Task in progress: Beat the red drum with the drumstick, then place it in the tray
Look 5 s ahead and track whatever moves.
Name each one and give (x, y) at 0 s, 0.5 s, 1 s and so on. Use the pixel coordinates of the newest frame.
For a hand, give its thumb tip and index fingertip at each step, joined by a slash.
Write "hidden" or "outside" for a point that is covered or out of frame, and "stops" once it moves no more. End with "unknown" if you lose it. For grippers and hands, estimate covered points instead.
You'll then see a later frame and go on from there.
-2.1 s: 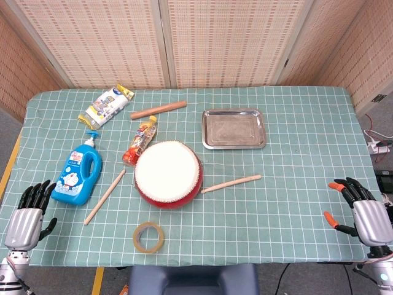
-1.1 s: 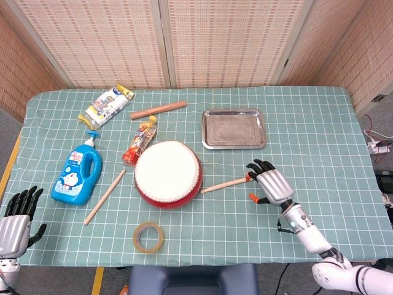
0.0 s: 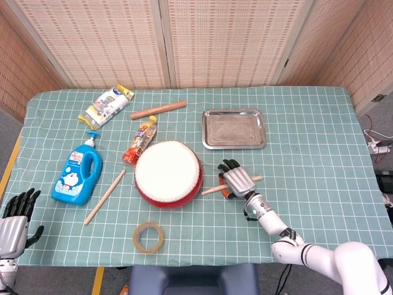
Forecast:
wooden drumstick: (232, 185) (239, 176) (257, 165) (265, 161) (272, 161) (279, 173) (279, 180) (275, 174) (269, 166) (264, 164) (248, 162)
left hand: (42, 227)/(39, 191) (42, 227)/(39, 192) (45, 227)/(45, 192) (46, 229)/(46, 193) (47, 229)/(47, 193) (49, 229)/(49, 194) stops
right hand: (222, 191)/(221, 182) (230, 179)/(230, 172) (255, 163)/(258, 155) (267, 160)/(266, 153) (266, 164)/(261, 157) (262, 173)/(257, 167) (255, 178)/(252, 174) (250, 176)/(253, 175) (248, 174)/(255, 177) (245, 169)/(253, 175) (236, 164)/(241, 171)

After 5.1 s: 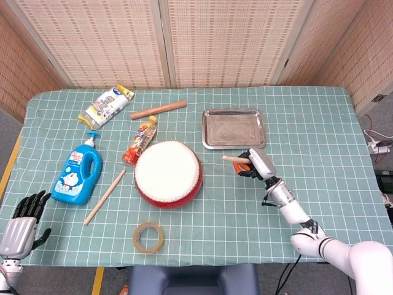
wooden drumstick: (245, 161) (211, 152) (202, 154) (203, 151) (208, 152) (207, 150) (207, 147) (209, 152) (222, 144) (244, 129) (245, 128)
right hand: (234, 163)/(239, 170) (216, 152)/(219, 157) (207, 152)/(211, 157) (208, 150)/(212, 155) (212, 149)/(216, 154) (212, 149)/(216, 153) (212, 147)/(216, 151) (215, 151)/(219, 155) (227, 145)/(231, 148) (248, 132)/(252, 135) (249, 133)/(253, 133)

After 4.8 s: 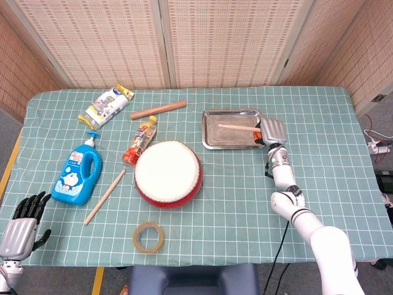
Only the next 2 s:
wooden drumstick: (250, 128) (239, 129) (236, 137) stops
left hand: (49, 230)/(50, 195) (48, 231)/(48, 195) (47, 230)/(48, 194) (48, 223)/(48, 188) (50, 218)/(50, 182)
right hand: (254, 133)/(258, 136) (243, 135)/(247, 127) (241, 140)/(245, 111) (251, 137)/(252, 109) (306, 174)/(313, 138)

